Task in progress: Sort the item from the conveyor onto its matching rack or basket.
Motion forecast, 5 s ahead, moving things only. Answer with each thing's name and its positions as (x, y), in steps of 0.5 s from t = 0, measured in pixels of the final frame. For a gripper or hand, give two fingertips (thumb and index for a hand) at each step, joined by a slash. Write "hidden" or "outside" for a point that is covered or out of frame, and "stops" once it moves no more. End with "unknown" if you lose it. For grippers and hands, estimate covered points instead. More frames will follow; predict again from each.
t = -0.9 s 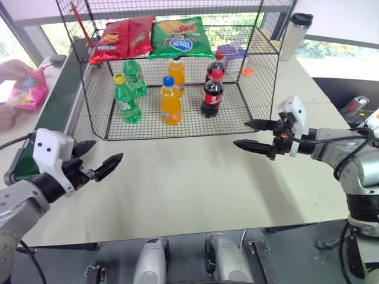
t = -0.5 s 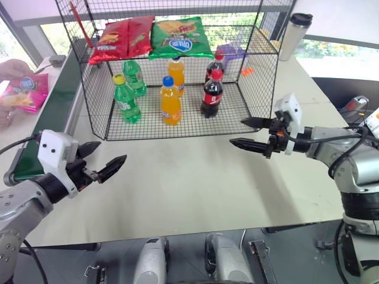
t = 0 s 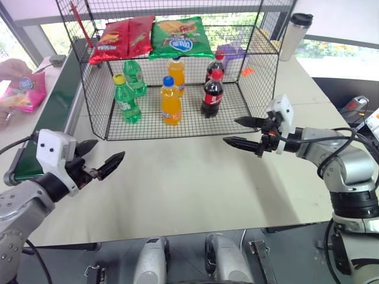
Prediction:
pink chip bag: (23, 92) (23, 92) (52, 55) (70, 64) (59, 82) (52, 104) (43, 108) (27, 83) (11, 59) (53, 70) (131, 57)
left gripper: (98, 140)/(125, 151) (100, 141)/(127, 152) (101, 141)/(127, 151) (102, 140)/(129, 151) (0, 120)/(6, 128) (10, 120)/(19, 134) (17, 119)/(25, 134) outside outside outside (109, 66)/(113, 72)
right gripper: (234, 120)/(223, 139) (233, 117)/(220, 135) (233, 119)/(221, 137) (234, 118)/(221, 136) (201, 91)/(191, 111) (194, 96)/(184, 121) (195, 94)/(184, 119) (204, 82)/(191, 106) (213, 70)/(198, 93) (230, 66)/(223, 82) (213, 63)/(214, 85)
human hand on the left: (7, 109)/(9, 115) (7, 110)/(9, 115) (36, 82)/(46, 69) outside outside outside outside outside outside outside outside
human hand on the right: (22, 79)/(31, 74) (22, 78)/(31, 73) (47, 40)/(51, 35) (39, 34)/(45, 27) outside outside outside outside outside outside outside

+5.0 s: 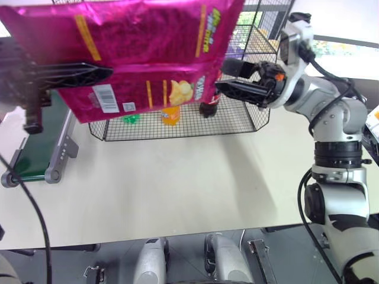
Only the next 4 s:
pink chip bag: (131, 57) (161, 64) (220, 49) (278, 34) (254, 27) (235, 29) (230, 32) (232, 33) (229, 37)
left gripper: (109, 66)/(113, 72) (135, 73)/(139, 78) (127, 80)/(136, 92) (118, 86)/(133, 106) (125, 84)/(145, 105) (127, 89)/(148, 108) (128, 95)/(149, 114) stops
right gripper: (213, 63)/(214, 85) (203, 76)/(199, 83) (248, 55)/(244, 61) (293, 34)/(290, 38) (262, 26)/(260, 33) (242, 25)/(238, 35) (249, 13)/(229, 44) (243, 13)/(221, 50) (232, 26)/(214, 63)

